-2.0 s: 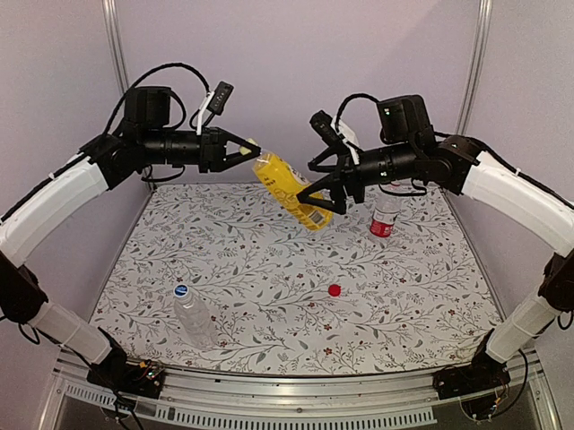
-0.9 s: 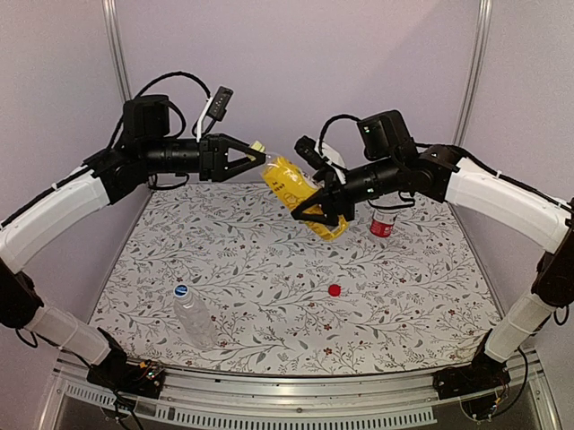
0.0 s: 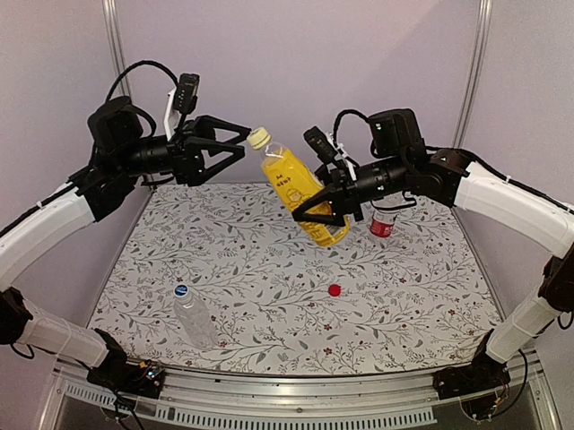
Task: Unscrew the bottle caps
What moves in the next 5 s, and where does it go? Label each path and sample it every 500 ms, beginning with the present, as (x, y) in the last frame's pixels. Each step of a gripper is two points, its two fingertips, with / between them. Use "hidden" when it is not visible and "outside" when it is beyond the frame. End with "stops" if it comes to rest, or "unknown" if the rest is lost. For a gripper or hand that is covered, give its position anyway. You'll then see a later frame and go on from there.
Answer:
yellow juice bottle: (302, 194) (301, 195) (301, 196) (301, 197) (301, 198) (301, 198) (302, 194) (308, 194) (307, 196) (300, 203) (297, 208)
pale yellow bottle cap: (258, 138) (259, 138) (260, 139) (260, 141) (260, 143) (260, 145) (262, 143) (270, 146) (271, 150) (262, 151) (258, 153)
robot's left gripper: (248, 132)/(243, 150) (257, 132)/(252, 146) (263, 132)/(258, 143) (264, 131)/(258, 141) (266, 134)/(262, 141) (265, 133)/(262, 139) (266, 133)/(265, 137) (264, 139)/(270, 136) (249, 142)/(267, 136) (248, 141)/(248, 155) (256, 142)/(247, 158)
robot's right gripper: (294, 215)/(293, 199) (294, 216)/(292, 200) (294, 217)/(292, 201) (293, 219)/(292, 204) (293, 219)/(292, 204) (293, 220)/(292, 205) (292, 213)/(296, 198) (294, 202)/(307, 189) (297, 213)/(308, 200) (288, 221)/(291, 207) (287, 229)/(286, 216)

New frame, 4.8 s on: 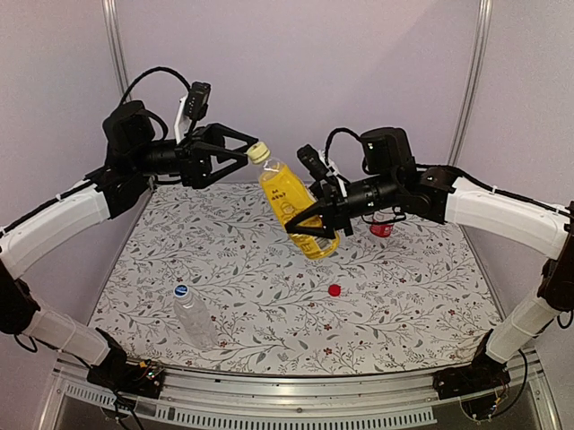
yellow juice bottle: (297, 207) (296, 209) (296, 211) (296, 207) (297, 200) (302, 191) (301, 194) (296, 204) (295, 207) (295, 207) (299, 201)
pale yellow bottle cap: (258, 152) (259, 154) (259, 155) (260, 152) (262, 146) (271, 139) (270, 143) (262, 150) (262, 151) (262, 151) (267, 147)
robot's left gripper: (255, 142)/(246, 158) (263, 141)/(253, 156) (266, 145)/(258, 156) (265, 144)/(259, 152) (266, 137)/(264, 142) (266, 135)/(273, 132) (254, 135)/(272, 134) (252, 130)/(251, 142) (263, 139)/(256, 151) (267, 140)/(261, 149) (268, 139)/(266, 144)
robot's right gripper: (287, 227)/(287, 213) (286, 231)/(285, 218) (286, 230)/(285, 218) (285, 230)/(285, 218) (285, 220)/(287, 208) (290, 205)/(298, 195) (291, 207)/(299, 197) (284, 223)/(286, 213) (284, 227)/(284, 216) (284, 227)/(284, 216) (284, 221)/(286, 211)

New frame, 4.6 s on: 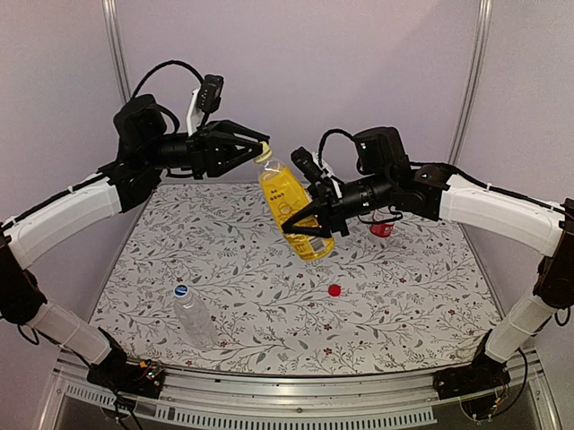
yellow juice bottle: (295, 207) (300, 200) (304, 194) (306, 191) (299, 204) (297, 208) (297, 210) (297, 211) (295, 200) (295, 191) (295, 192)
pale yellow bottle cap: (262, 151) (267, 146) (273, 141) (275, 139) (266, 148) (264, 151) (264, 153) (264, 153) (262, 145) stops
robot's left gripper: (267, 141)/(261, 149) (268, 136)/(267, 140) (270, 134)/(276, 132) (259, 136)/(279, 130) (254, 125)/(257, 140) (273, 142)/(266, 155) (272, 143)/(266, 153) (271, 143)/(266, 151) (269, 136)/(267, 140) (260, 132)/(266, 132) (259, 135)/(265, 134)
robot's right gripper: (284, 227)/(284, 216) (285, 217)/(288, 207) (295, 203)/(303, 194) (294, 203)/(301, 194) (287, 222)/(289, 212) (287, 230)/(285, 220) (287, 231)/(285, 220) (287, 231)/(285, 220) (285, 221)/(286, 211) (285, 204)/(292, 194) (287, 205)/(294, 194)

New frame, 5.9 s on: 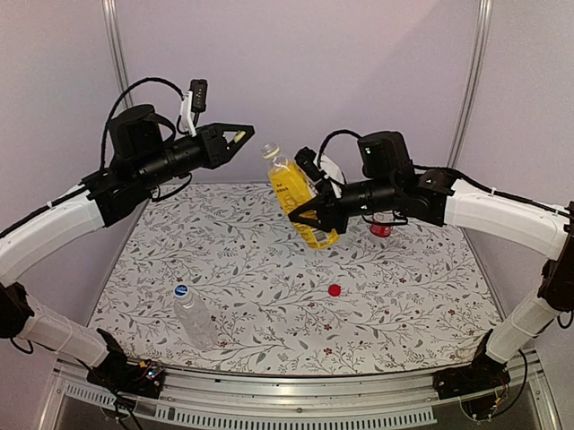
yellow juice bottle: (301, 199) (325, 180) (341, 177) (349, 176) (350, 177) (350, 177) (350, 177) (350, 183) (347, 191) (335, 204) (328, 206)
pale yellow bottle cap: (239, 137) (254, 179) (276, 215) (284, 238) (284, 252) (283, 258) stops
robot's left gripper: (246, 131)/(251, 130) (262, 174)/(268, 177) (284, 216)/(289, 220) (290, 236)/(294, 241) (286, 253)/(290, 257) (284, 257)/(288, 261) (283, 256)/(290, 264) (276, 243)/(290, 258) (274, 184)/(287, 200) (289, 135)/(293, 148) (303, 140)/(309, 150)
robot's right gripper: (291, 216)/(296, 205) (316, 193)/(322, 183) (328, 192)/(334, 183) (336, 193)/(342, 184) (337, 193)/(343, 184) (336, 194)/(342, 185) (337, 193)/(343, 184) (337, 195)/(343, 186) (337, 205)/(343, 196) (324, 222)/(328, 214) (317, 223)/(320, 214)

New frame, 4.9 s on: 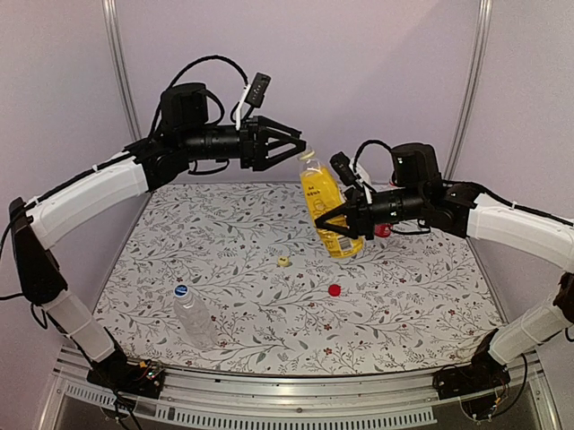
yellow juice bottle: (328, 206) (328, 206) (328, 206) (324, 206) (311, 206) (304, 220) stops
robot's left gripper: (299, 136)/(304, 146) (311, 149)/(315, 157) (316, 154)/(318, 158) (315, 156)/(317, 160) (305, 157)/(309, 162) (307, 187)/(313, 191) (307, 179)/(313, 184) (305, 187)/(312, 192) (293, 184)/(316, 202) (262, 152)/(290, 168) (204, 213)/(232, 220)
robot's right gripper: (317, 222)/(321, 214) (317, 223)/(320, 214) (317, 222)/(320, 213) (313, 229)/(324, 204) (324, 209)/(343, 185) (332, 210)/(353, 188) stops

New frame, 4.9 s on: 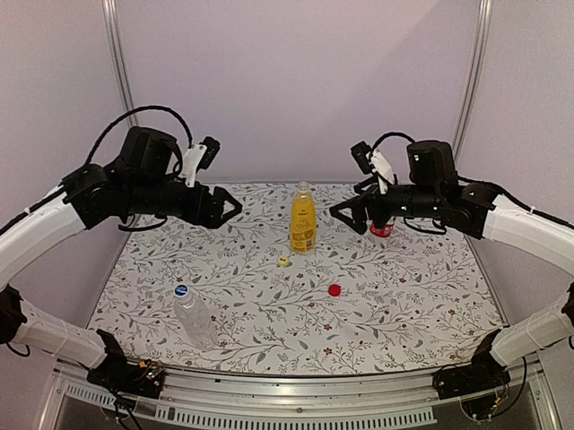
clear bottle with blue and white cap: (195, 318) (195, 318) (195, 318) (198, 319) (223, 308) (284, 261) (314, 226) (316, 220) stops
robot's left gripper: (213, 200)/(241, 209) (183, 274)/(212, 281) (177, 290)/(200, 296) (181, 293)/(197, 297) (193, 286)/(203, 291) (261, 226)/(269, 231) (285, 189)/(291, 192) (285, 183)/(290, 185) (276, 179)/(287, 183) (264, 174)/(269, 180) (276, 162)/(277, 168)
robot's right gripper: (332, 211)/(355, 190) (327, 220)/(350, 201) (327, 221)/(349, 202) (326, 221)/(349, 203) (326, 222)/(349, 204) (312, 243)/(319, 215) (315, 247)/(317, 217) (313, 245)/(314, 226) (311, 241)/(312, 227) (309, 242)/(309, 229) (308, 239)/(307, 226)

